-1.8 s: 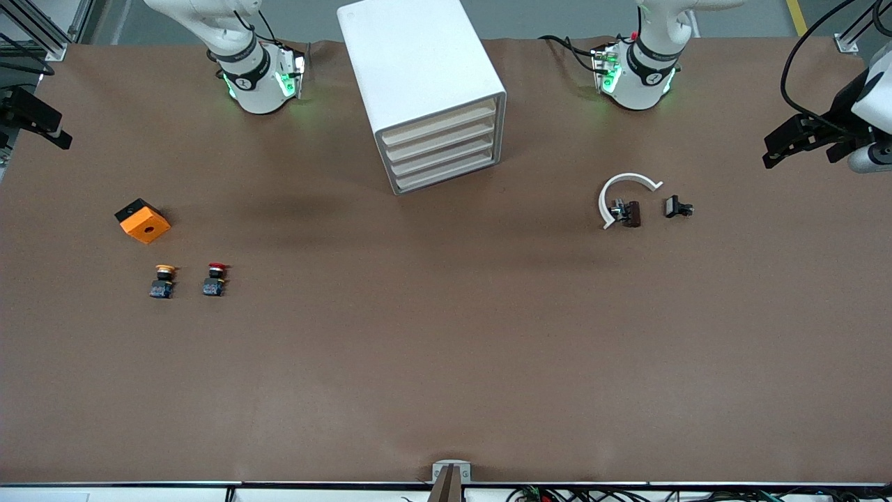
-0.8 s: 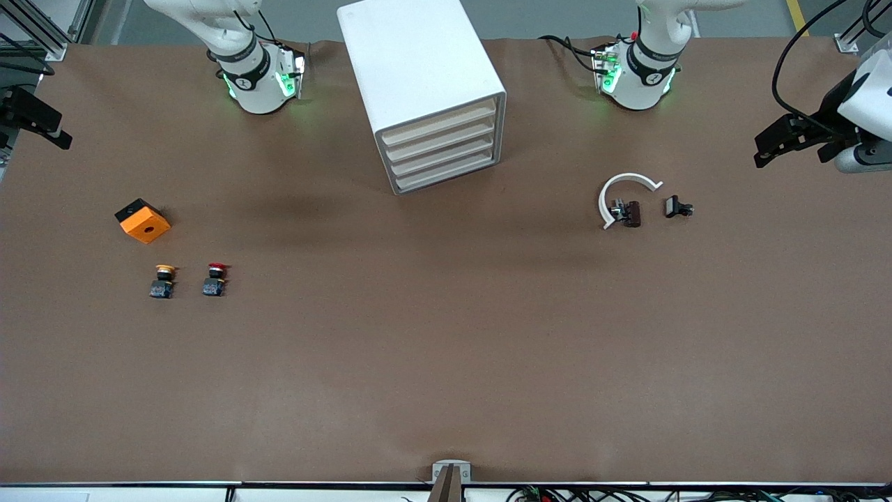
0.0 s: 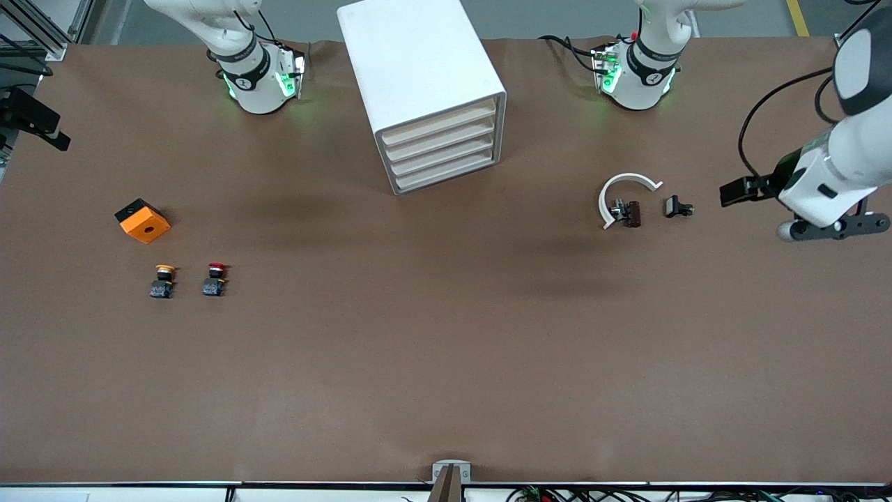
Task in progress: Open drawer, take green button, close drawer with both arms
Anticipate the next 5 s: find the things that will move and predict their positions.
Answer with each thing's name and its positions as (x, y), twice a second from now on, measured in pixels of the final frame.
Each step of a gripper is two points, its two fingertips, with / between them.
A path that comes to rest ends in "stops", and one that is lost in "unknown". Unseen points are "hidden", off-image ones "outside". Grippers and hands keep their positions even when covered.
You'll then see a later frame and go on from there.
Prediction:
robot's left gripper: (723, 203)/(774, 198) (709, 245)/(754, 236) (680, 280)/(718, 263) (647, 285)/(675, 257) (597, 273)/(618, 240) (560, 248)/(578, 215) (547, 219)/(563, 187) (530, 201)/(544, 169) (521, 193)/(531, 162) (511, 192)/(517, 164) (498, 189)/(502, 162)

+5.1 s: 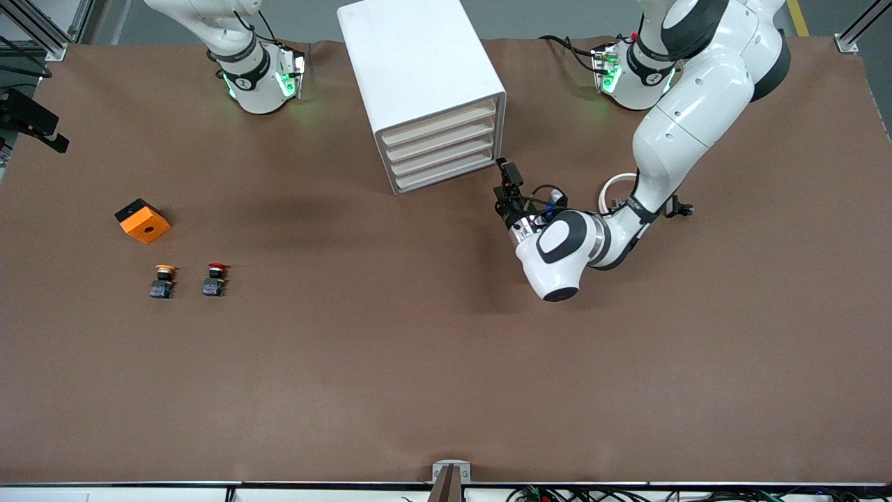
white drawer: (436, 135) (436, 135) (436, 135) (436, 135) (436, 135) (436, 135) (436, 135) (438, 140) (441, 146) (445, 157) (451, 169)
green push button: hidden hidden hidden hidden hidden hidden hidden (454, 145) (456, 148) (461, 159) (467, 172)
robot's left gripper: (496, 186)/(499, 159) (487, 175)/(489, 149) (482, 164)/(484, 145) (482, 161)/(484, 146) (480, 155)/(481, 142) (480, 147)/(480, 141) (481, 147)/(481, 143) (484, 153)/(484, 149) (488, 162)/(488, 158) (491, 170)/(491, 166) (501, 192)/(501, 188)
robot's right gripper: (3, 146)/(64, 147) (8, 143)/(68, 147) (10, 143)/(70, 147) (19, 153)/(77, 157) (27, 164)/(84, 167) (34, 183)/(88, 187) (37, 192)/(91, 196) (39, 199)/(91, 203) (48, 195)/(95, 207) (67, 192)/(110, 211) (138, 184)/(172, 218)

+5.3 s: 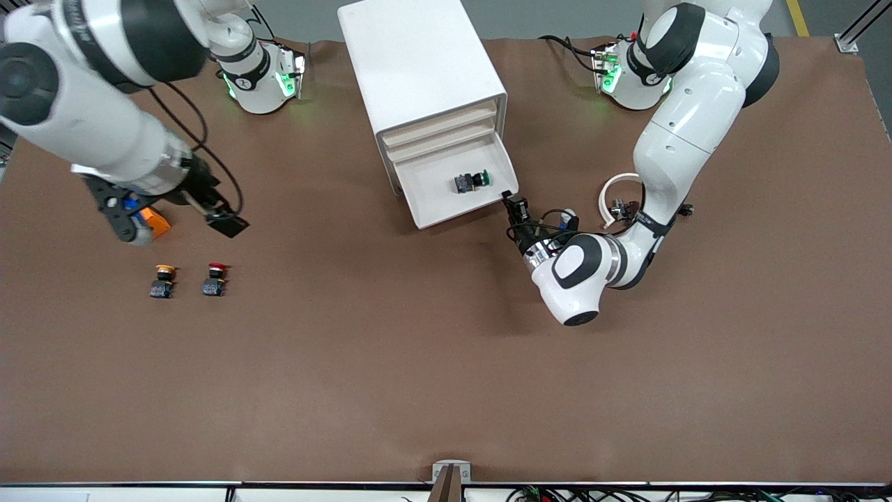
green push button: (471, 181) (471, 181) (471, 181) (471, 181) (471, 181) (471, 181) (471, 181) (471, 181) (471, 181) (470, 182) (433, 196)
robot's left gripper: (504, 195)/(504, 192) (506, 205)/(505, 191) (509, 214)/(508, 189) (510, 219)/(509, 193) (527, 232)/(530, 202) (543, 245)/(555, 212) (561, 268)/(583, 237) (587, 289)/(614, 262) (630, 327)/(657, 302) (667, 332)/(696, 310) (680, 330)/(712, 310)
robot's right gripper: (216, 186)/(243, 225) (286, 181)/(308, 223) (361, 178)/(379, 218) (394, 174)/(410, 213) (429, 156)/(445, 193) (447, 152)/(464, 186) (451, 165)/(466, 198) (455, 170)/(470, 201) (459, 180)/(466, 194) (459, 182)/(468, 196) (421, 191)/(435, 202)

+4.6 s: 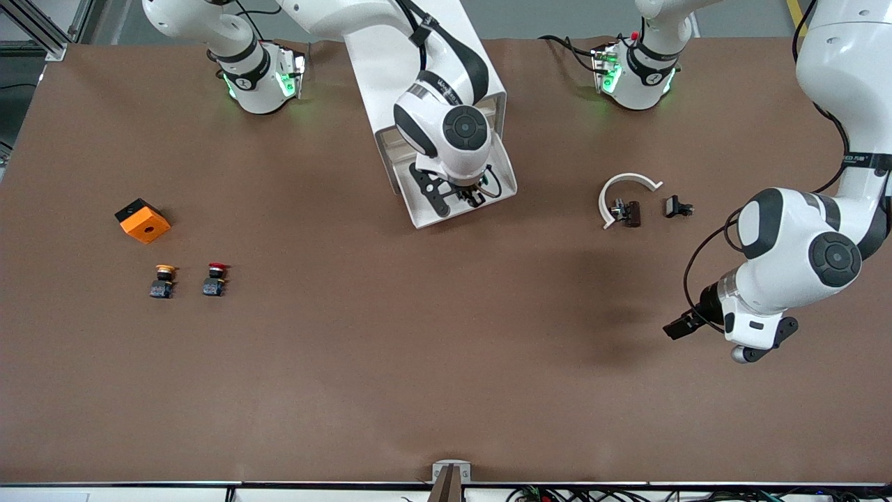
green push button: (470, 183) (427, 198) (350, 210) (290, 229) (271, 256) (269, 263) stops
robot's left gripper: (668, 331)/(698, 310) (682, 330)/(714, 311) (694, 316)/(731, 309) (691, 312)/(731, 307) (707, 307)/(748, 300) (739, 274)/(785, 270) (737, 257)/(786, 255) (736, 257)/(785, 254) (724, 261)/(773, 257) (616, 272)/(657, 266) (535, 252)/(574, 246)
robot's right gripper: (457, 183)/(466, 197) (412, 193)/(427, 204) (338, 218)/(357, 223) (279, 241)/(296, 241) (259, 268)/(275, 268) (258, 274)/(274, 275) (256, 275)/(272, 276) (256, 275)/(272, 276) (232, 278)/(268, 280) (199, 273)/(242, 277) (149, 261)/(197, 263)

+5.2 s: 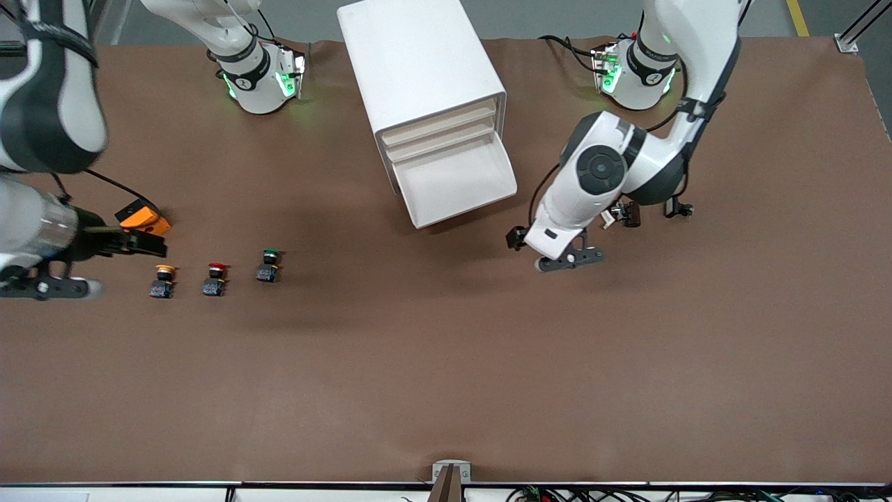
white drawer: (454, 179) (454, 179) (453, 175) (448, 164) (443, 150) (438, 140) stops
robot's left gripper: (517, 247)/(555, 240) (481, 228)/(517, 221) (462, 213)/(497, 206) (452, 205)/(487, 197) (437, 193)/(471, 183) (427, 185)/(460, 174) (414, 172)/(447, 160) (412, 172)/(444, 160) (414, 175)/(447, 161) (427, 197)/(461, 181) (485, 226)/(522, 209)
robot's right gripper: (114, 252)/(164, 252) (45, 212)/(99, 215) (21, 199)/(80, 203) outside/(62, 197) (1, 183)/(65, 182) outside/(60, 177) (4, 174)/(63, 171) outside/(59, 171) outside/(54, 164) stops

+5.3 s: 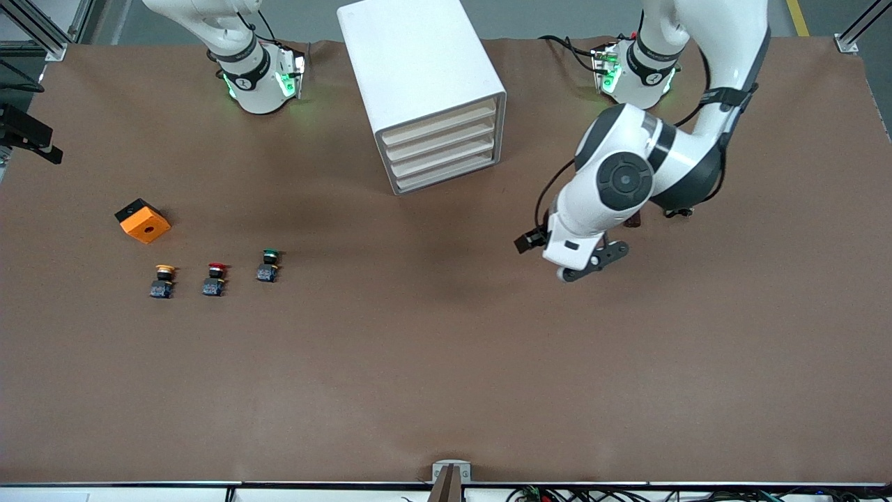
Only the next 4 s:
robot's left gripper: (524, 244)/(562, 227) (620, 257)/(660, 242) (726, 227)/(773, 221) (752, 202)/(802, 198) (742, 190)/(795, 189) (751, 189)/(805, 188) (761, 174)/(817, 173) (768, 171)/(826, 170) (768, 171)/(825, 170)
robot's right gripper: outside/(58, 158) (1, 155)/(62, 152) (4, 152)/(64, 151) (3, 147)/(64, 146) (6, 146)/(65, 145) outside/(55, 144) outside/(41, 142) stops

